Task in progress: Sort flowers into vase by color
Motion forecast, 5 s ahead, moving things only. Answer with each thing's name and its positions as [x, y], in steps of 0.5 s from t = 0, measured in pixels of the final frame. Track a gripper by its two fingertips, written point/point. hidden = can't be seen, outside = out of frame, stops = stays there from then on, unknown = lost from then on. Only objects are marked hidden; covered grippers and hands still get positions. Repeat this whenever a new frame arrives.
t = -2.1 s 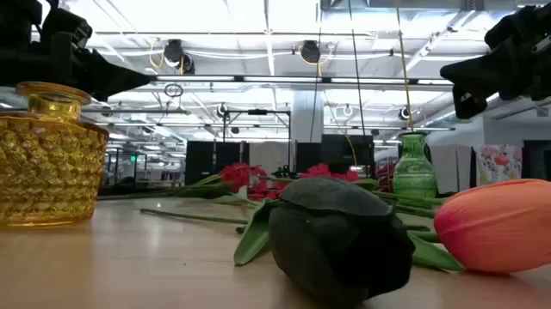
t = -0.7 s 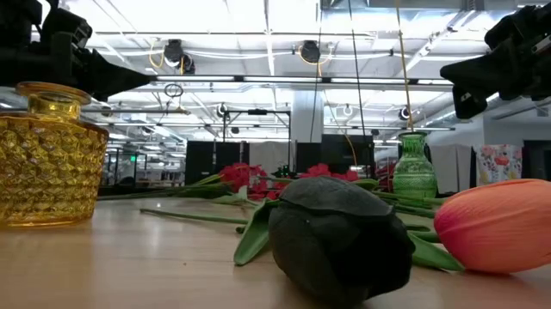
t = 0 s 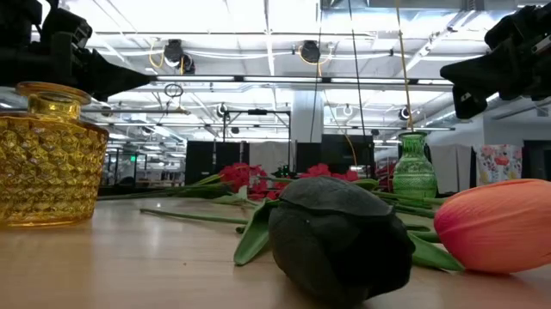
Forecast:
robot's left gripper: [148, 82]/[148, 81] [148, 82]/[148, 81] [148, 82]/[148, 81] [148, 82]/[148, 81] [148, 82]/[148, 81] [149, 81]/[148, 80] [149, 80]/[148, 79] [148, 80]/[148, 78] [147, 79]/[146, 78] [152, 28]/[152, 26] [184, 41]/[184, 39]
robot's right gripper: [440, 73]/[440, 73] [440, 73]/[440, 73] [440, 73]/[440, 73] [440, 73]/[440, 73] [440, 73]/[440, 73] [438, 47]/[438, 47] outside outside [348, 64]/[348, 64] [344, 86]/[344, 86] [343, 87]/[343, 87]

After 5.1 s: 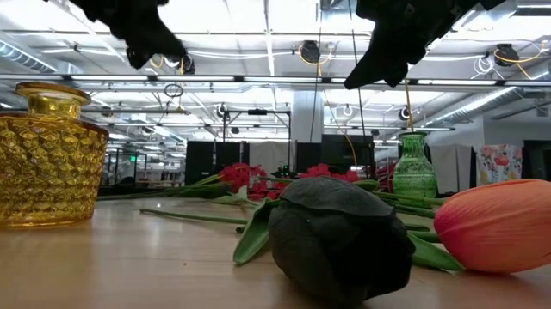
black tulip with green stem: [405, 198] [405, 198] [405, 198] [414, 181] [430, 153] [430, 83] [417, 43] [412, 48] [410, 49] [408, 49] [405, 51]
robot's left gripper: [186, 58]/[185, 56] [183, 107]/[185, 104] [186, 113]/[188, 109] [200, 98]/[201, 92] [212, 79]/[212, 71] [231, 21]/[228, 4] [290, 8]/outside [303, 59]/[307, 49] [298, 68]/[302, 63] [296, 72]/[299, 67] [296, 71]/[297, 71]
robot's right gripper: [343, 87]/[343, 87] [355, 120]/[354, 121] [413, 178]/[404, 179] [411, 204]/[402, 202] [415, 197]/[414, 197] [391, 75]/[391, 75] [389, 59]/[388, 59] [388, 65]/[388, 65] [387, 64]/[386, 64] [383, 64]/[383, 64] [381, 65]/[380, 65]

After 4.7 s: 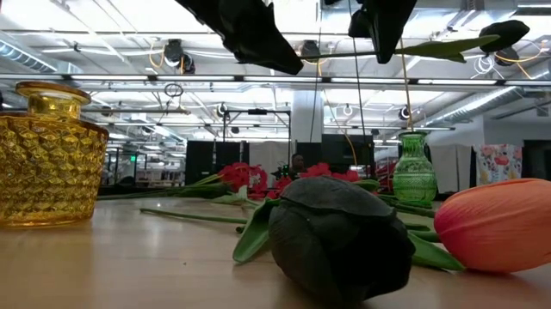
black tulip with green stem: [407, 49] [403, 53] [326, 23] [280, 4] hidden hidden hidden hidden hidden hidden hidden
robot's left gripper: [296, 72]/[298, 69] [295, 69]/[295, 69] [251, 45]/[251, 45] outside outside outside outside outside outside outside outside
robot's right gripper: [383, 64]/[383, 64] [377, 64]/[376, 66] outside outside outside outside outside outside outside outside outside

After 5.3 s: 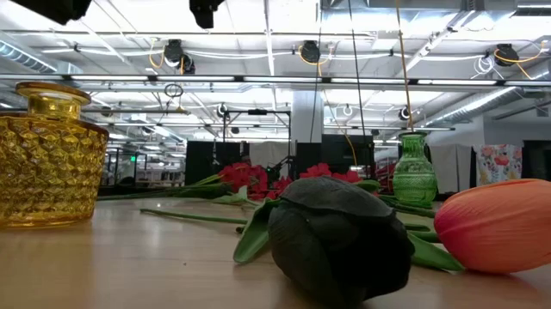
black tulip with green stem: hidden [288, 20] [278, 60] [271, 59] [263, 59] [237, 43] [154, 18] [83, 27] [65, 41] [67, 56] [70, 73]

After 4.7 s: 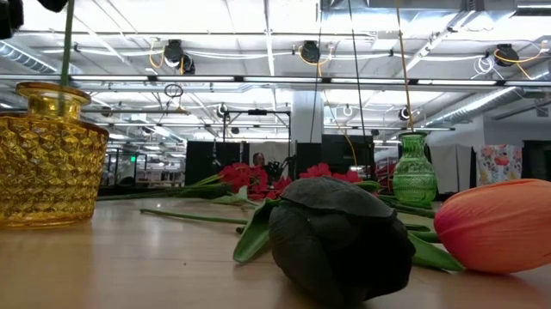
black tulip with green stem: [65, 64] [72, 79] [59, 93] [56, 102] [55, 105] [48, 102] [48, 103] [54, 105] stops
robot's left gripper: outside outside outside outside [15, 10]/outside outside outside outside outside outside outside
robot's right gripper: outside outside outside outside outside outside outside outside outside/[306, 4] [247, 151]/[261, 150] [245, 192]/[261, 191]

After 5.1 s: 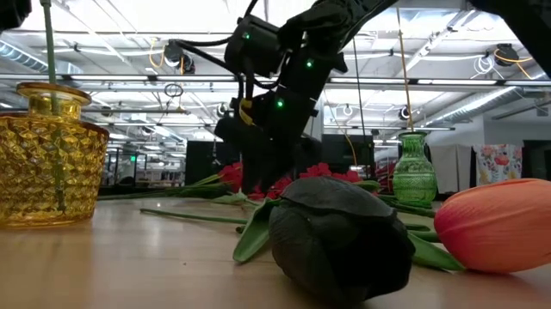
black tulip with green stem: [226, 197] [226, 195] [228, 183] [235, 94] hidden hidden hidden [91, 48] [84, 51] [69, 63] [53, 97]
red flower with green stem: [229, 181] [227, 182] [221, 185] [217, 187] stops
robot's right gripper: [245, 192]/[261, 191] [242, 204]/[255, 203] [249, 203]/[250, 203] [253, 113]/[253, 113] outside outside outside outside outside outside outside

